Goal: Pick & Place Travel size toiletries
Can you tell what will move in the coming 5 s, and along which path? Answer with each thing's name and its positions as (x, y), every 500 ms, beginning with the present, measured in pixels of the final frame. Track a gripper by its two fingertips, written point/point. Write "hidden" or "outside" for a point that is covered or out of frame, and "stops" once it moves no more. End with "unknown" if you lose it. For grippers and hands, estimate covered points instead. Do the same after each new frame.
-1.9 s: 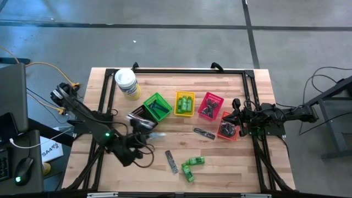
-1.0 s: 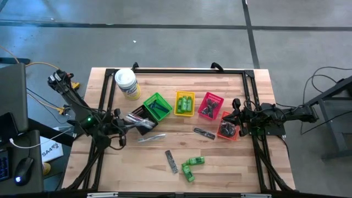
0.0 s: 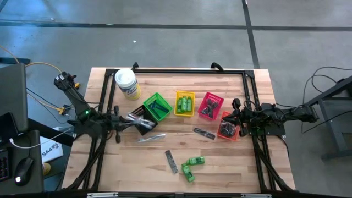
plastic-wrapped toothbrush: (134, 120) (134, 120) (135, 124) (146, 128) (146, 123) stops
robot's left gripper: (135, 122)/(135, 122) (133, 119)/(133, 120) (134, 122)/(134, 123) (148, 127)/(148, 128) (147, 116)/(147, 117) (151, 116)/(151, 117) (152, 119)/(152, 119) (152, 119)/(151, 120) (151, 120)/(151, 120) (149, 118)/(148, 118) (147, 117)/(147, 118)

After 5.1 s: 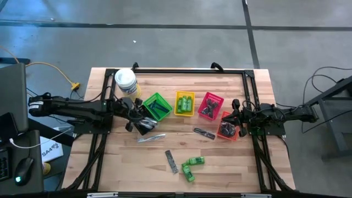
robot's left gripper: (147, 117)/(147, 118) (147, 117)/(147, 118) (148, 115)/(147, 118) (150, 113)/(150, 116) (150, 109)/(150, 113) (134, 109)/(134, 110) (138, 116)/(138, 116) (139, 120)/(139, 120) (139, 122)/(139, 122) stops

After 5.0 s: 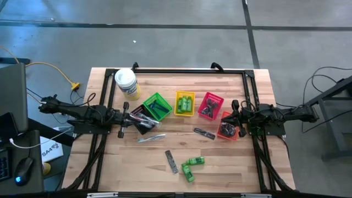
robot's right gripper: (222, 120)/(222, 120) (222, 120)/(222, 120) (222, 120)/(222, 120) (222, 120)/(222, 120) (222, 120)/(222, 120) (221, 117)/(221, 117) (221, 118)/(221, 118) (219, 120)/(219, 120) (215, 130)/(215, 130) (201, 131)/(201, 131) (200, 140)/(200, 133)

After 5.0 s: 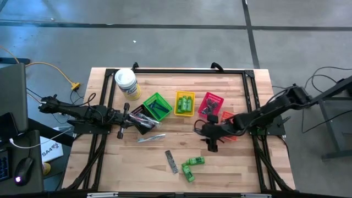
robot's right gripper: (200, 140)/(200, 133) (201, 139)/(202, 131) (202, 140)/(203, 132) (204, 136)/(205, 128) (204, 138)/(206, 130) (205, 136)/(206, 132) (204, 132)/(204, 132) (202, 132)/(202, 132) (199, 135)/(199, 135) (200, 134)/(200, 134) (206, 128)/(206, 128)

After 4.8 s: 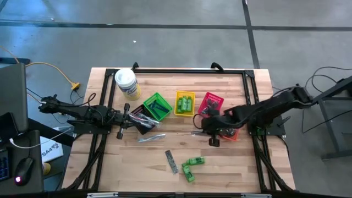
plastic-wrapped black razor: (202, 133) (212, 128) (218, 125) (219, 126) (219, 126) (218, 124) (217, 122) (216, 121) (213, 118) (209, 114) (208, 115)
robot's right gripper: (203, 132)/(203, 132) (214, 124)/(214, 124) (218, 124)/(218, 124) (219, 125)/(219, 125) (217, 126)/(217, 126) (216, 122)/(216, 122) (216, 122)/(216, 122) (216, 120)/(216, 120) (212, 117)/(212, 117) (210, 114)/(210, 114) (208, 115)/(208, 115)

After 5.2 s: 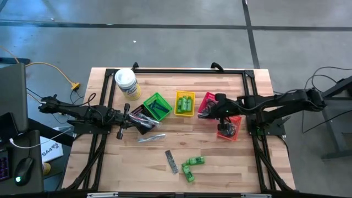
robot's right gripper: (208, 115)/(208, 115) (208, 113)/(208, 113) (210, 109)/(210, 109) (210, 104)/(210, 104) (210, 103)/(210, 103) (206, 105)/(206, 105) (206, 106)/(206, 106) (207, 108)/(205, 105) (206, 104)/(205, 98) (222, 109)/(222, 108) (229, 111)/(229, 111)

